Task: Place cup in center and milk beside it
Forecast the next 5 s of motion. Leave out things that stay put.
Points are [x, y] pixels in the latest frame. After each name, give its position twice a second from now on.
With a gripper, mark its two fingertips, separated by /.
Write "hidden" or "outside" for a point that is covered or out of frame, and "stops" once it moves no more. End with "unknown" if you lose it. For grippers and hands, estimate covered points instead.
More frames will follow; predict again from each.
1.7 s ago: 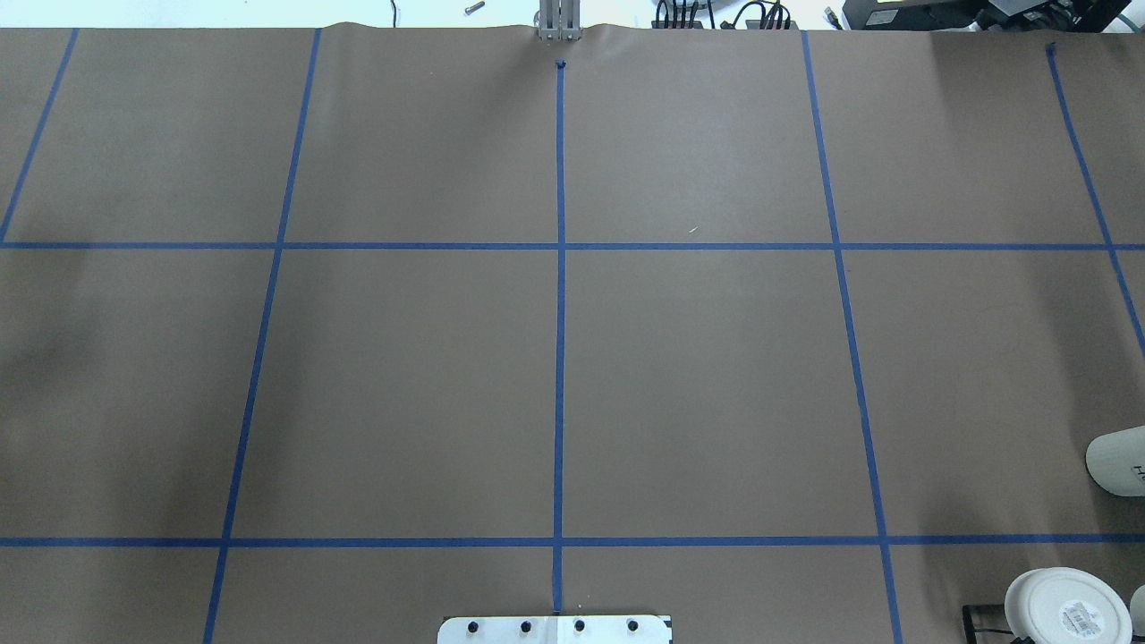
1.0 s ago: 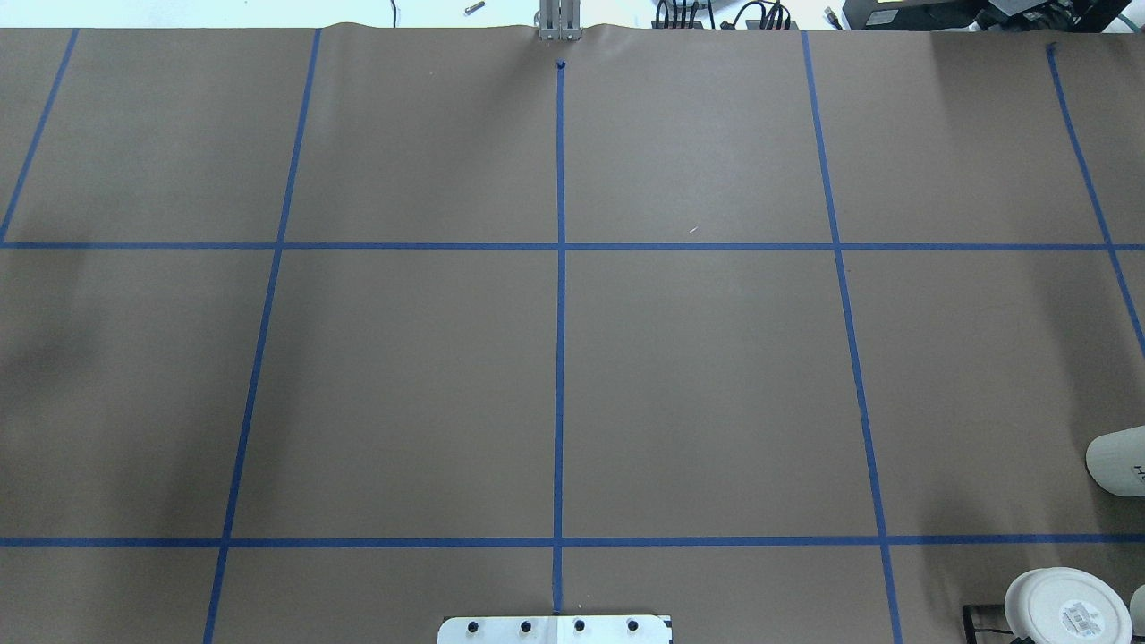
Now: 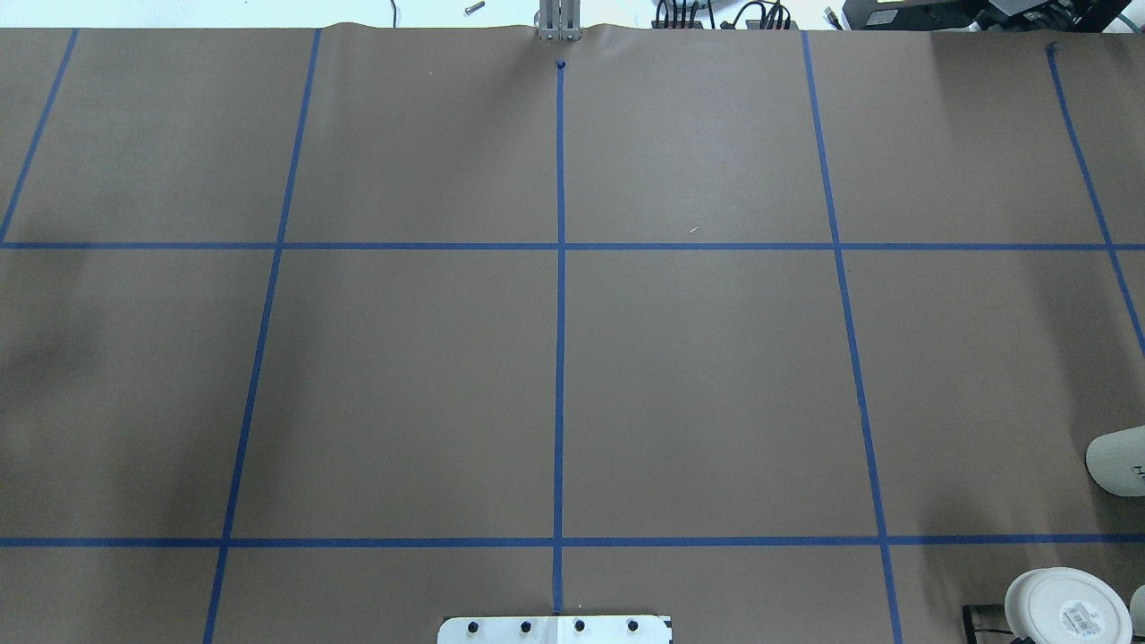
white mug: [1129, 463] [1129, 463] [1129, 463] [1129, 463] [1129, 463] [1129, 463] [1129, 463] [1127, 457] [1120, 438] [1113, 418] [1049, 335]
robot's right gripper: outside outside outside outside outside outside outside outside outside outside [1127, 325]/[1129, 325]

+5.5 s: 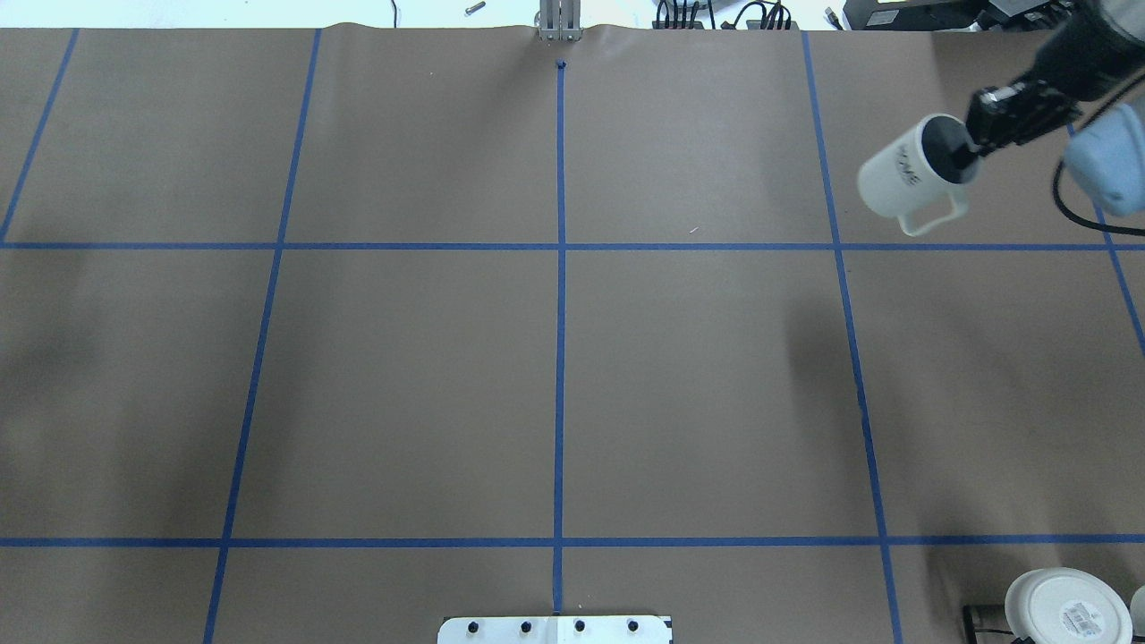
white mug: [916, 173] [714, 158] [652, 189] [589, 220] stops
robot's right gripper: [958, 165]/[961, 165] [736, 156]/[740, 156] [627, 197]/[630, 197] [606, 219]/[609, 219] [598, 218]/[621, 219] [572, 173]/[639, 178] [609, 115]/[679, 127] [648, 111]/[718, 124] [655, 113]/[725, 125] [660, 115]/[729, 127] [663, 118]/[732, 130]

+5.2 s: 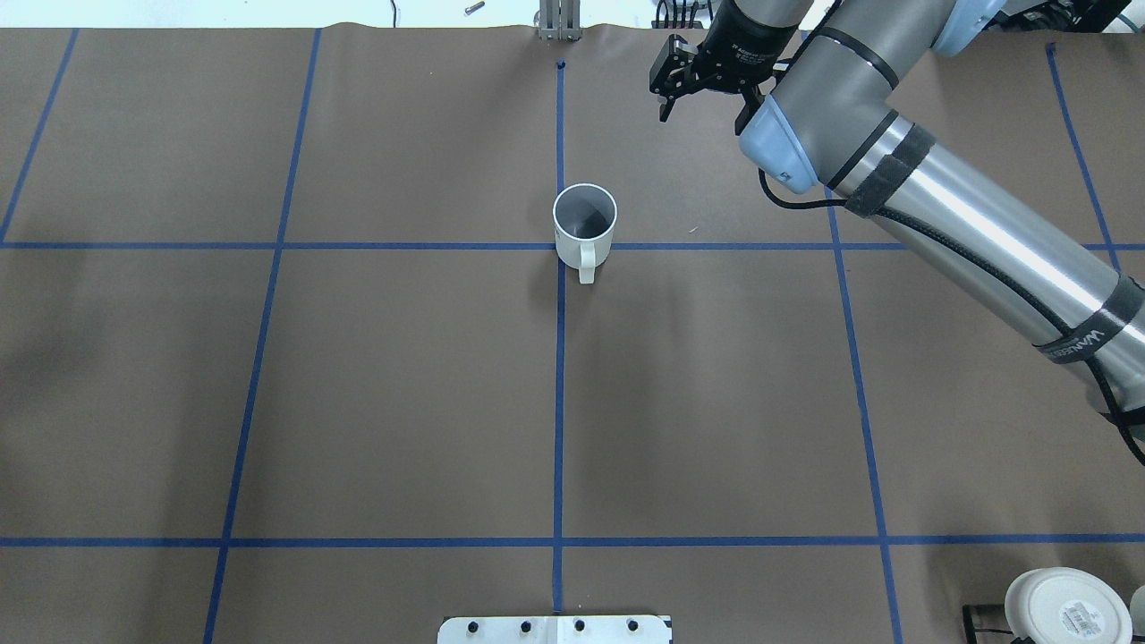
blue and white milk carton: hidden hidden hidden hidden hidden hidden hidden [15, 285] [107, 179] [290, 153] [427, 184]
robot's left gripper: outside outside outside outside outside outside outside outside [29, 150]/[70, 136] [255, 127]/[295, 116] [401, 164]/[439, 159]
robot's right gripper: [665, 119]/[733, 131] [667, 122]/[735, 134] [668, 123]/[736, 135] [670, 125]/[738, 137] [671, 126]/[739, 138] [673, 130]/[741, 142] [675, 131]/[743, 143] [689, 142]/[757, 154] [708, 153]/[776, 164] [717, 158]/[785, 170] [722, 162]/[791, 174]

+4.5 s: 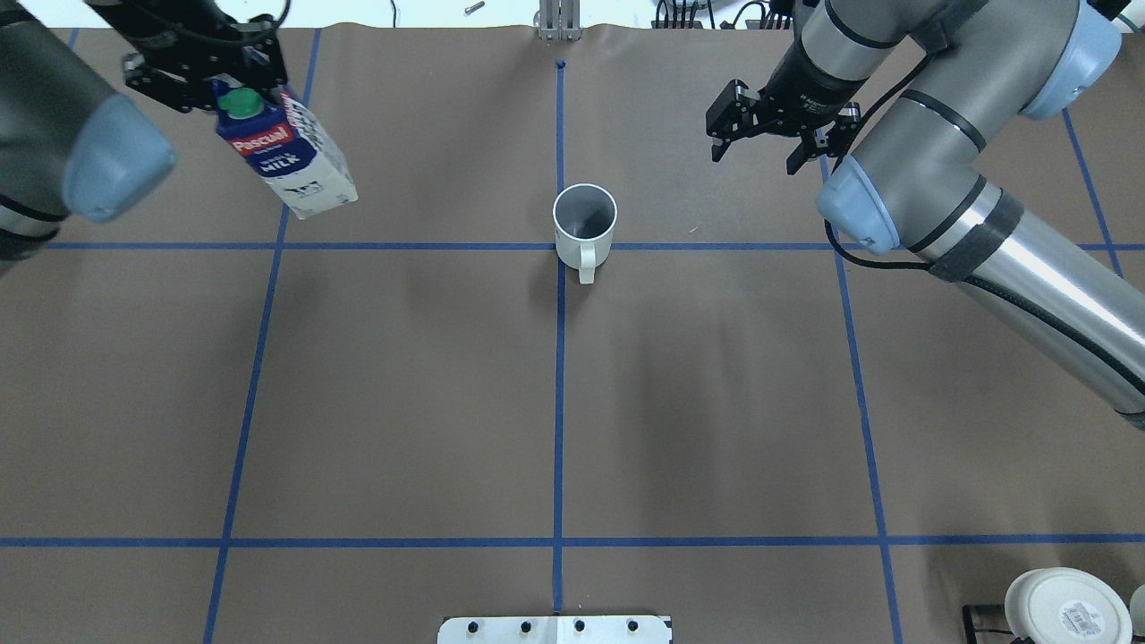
blue and white milk carton: [286, 152] [425, 184] [476, 206] [499, 214] [508, 216] stops
robot's left gripper: [250, 126]/[290, 115] [399, 163]/[437, 158] [463, 195]/[499, 192] [479, 202]/[514, 199] [487, 202]/[522, 199] [482, 210]/[537, 203] [445, 171]/[522, 159] [281, 178]/[361, 171] [109, 186]/[190, 183] outside/[26, 229] outside
robot's right gripper: [717, 158]/[785, 169] [722, 162]/[791, 173] [722, 162]/[790, 173] [721, 162]/[790, 174] [722, 163]/[790, 175] [722, 164]/[790, 176] [744, 165]/[812, 176] [803, 158]/[870, 166] [962, 164]/[1027, 159] [1117, 175]/outside outside

